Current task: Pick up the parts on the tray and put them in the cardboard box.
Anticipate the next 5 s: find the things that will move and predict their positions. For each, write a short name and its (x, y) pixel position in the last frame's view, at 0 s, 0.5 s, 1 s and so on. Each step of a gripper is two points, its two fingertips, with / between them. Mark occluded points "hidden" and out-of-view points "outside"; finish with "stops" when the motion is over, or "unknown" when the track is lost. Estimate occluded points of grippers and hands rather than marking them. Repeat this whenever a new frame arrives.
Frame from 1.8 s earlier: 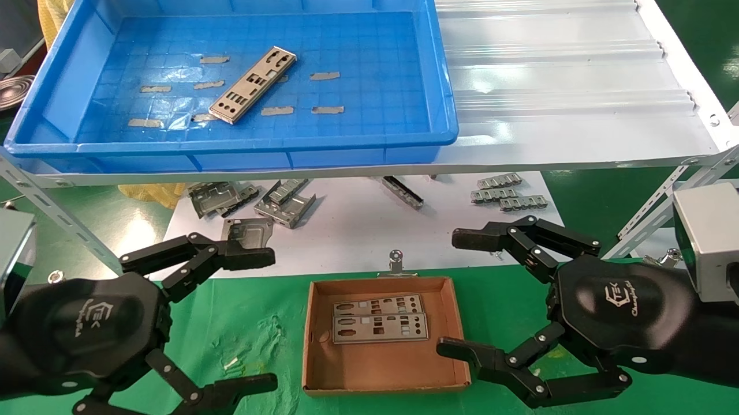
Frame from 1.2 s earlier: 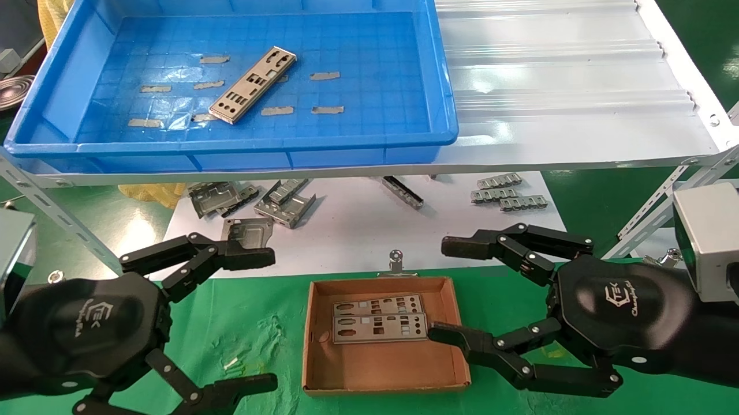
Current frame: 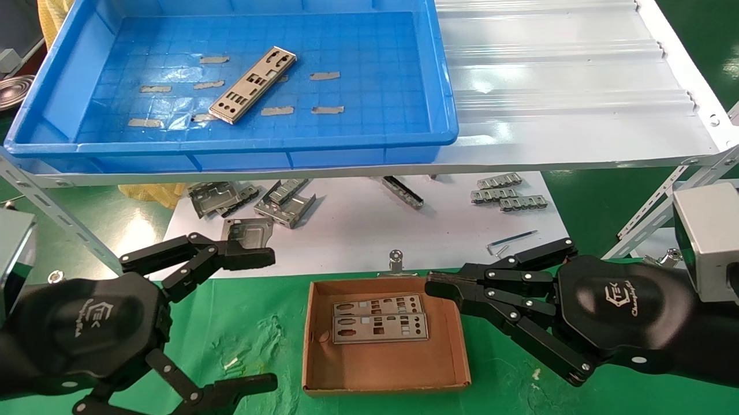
metal I/O shield plate: (253, 84) (253, 84) (253, 84) (253, 84) (253, 84) (253, 84) (253, 84) (253, 84) (250, 78) (239, 64) (237, 67)
metal I/O shield plate: (253, 86) (253, 86) (253, 86) (253, 86) (253, 86) (253, 86) (253, 86) (253, 86) (251, 80) (239, 67) (237, 69)
robot's left gripper: (269, 358)/(267, 260) (290, 167)/(266, 103) (301, 57)/(267, 13) (301, 46)/(267, 7) (301, 48)/(266, 13) (294, 67)/(259, 37) (292, 78)/(258, 50) (291, 81)/(265, 59) (281, 66)/(265, 54) (269, 49)/(254, 39) (268, 53)/(253, 43)
robot's right gripper: (426, 287)/(427, 280) (426, 286)/(427, 281) (426, 286)/(427, 281) (426, 286)/(427, 280) (426, 286)/(427, 280) (426, 290)/(428, 276) (429, 309)/(433, 260) (438, 335)/(446, 243) (445, 346)/(452, 237) stops

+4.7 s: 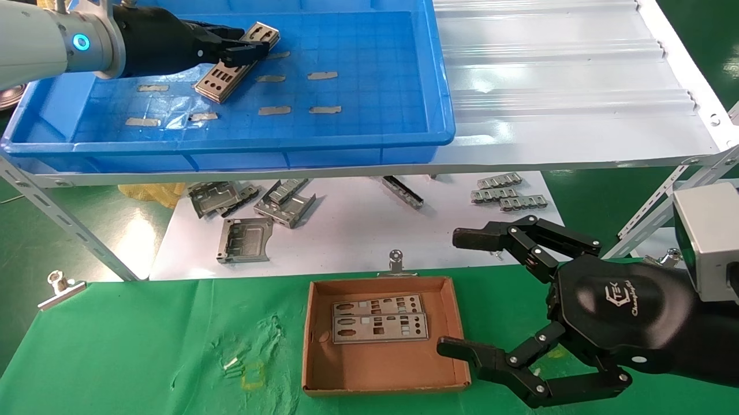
metal I/O shield plate: (237, 61) (238, 70) (237, 73) (237, 67) (239, 55) (240, 44) (265, 51) (317, 146) (360, 280) (374, 310) (375, 314)
robot's left gripper: (267, 49)/(252, 40) (269, 53)/(251, 42) (273, 55)/(249, 41) (268, 56)/(250, 44) (267, 43)/(253, 34) (273, 25)/(259, 15) (305, 22)/(292, 9) (346, 127)/(340, 105) (384, 283)/(383, 261) (407, 310)/(405, 291) (408, 318)/(406, 297)

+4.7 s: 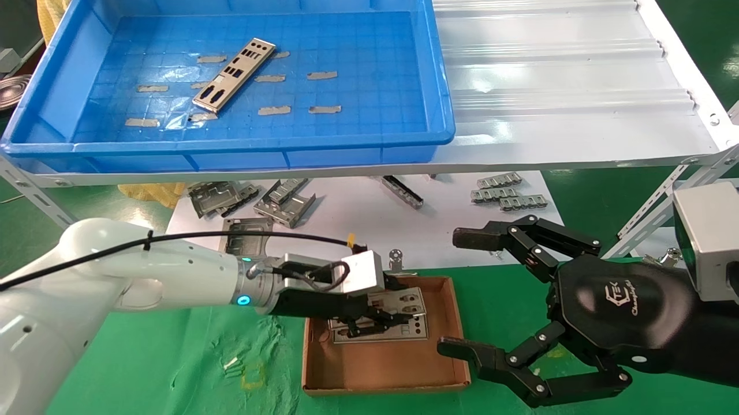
robot's left gripper: (407, 315)/(405, 296) (409, 318)/(407, 293) (403, 318)/(394, 278) (396, 315)/(384, 266) (374, 297)/(360, 246) (340, 292)/(326, 233) (300, 315)/(291, 240) (266, 373)/(266, 272) (264, 377)/(265, 274) (266, 372)/(266, 271) (267, 371)/(266, 270)

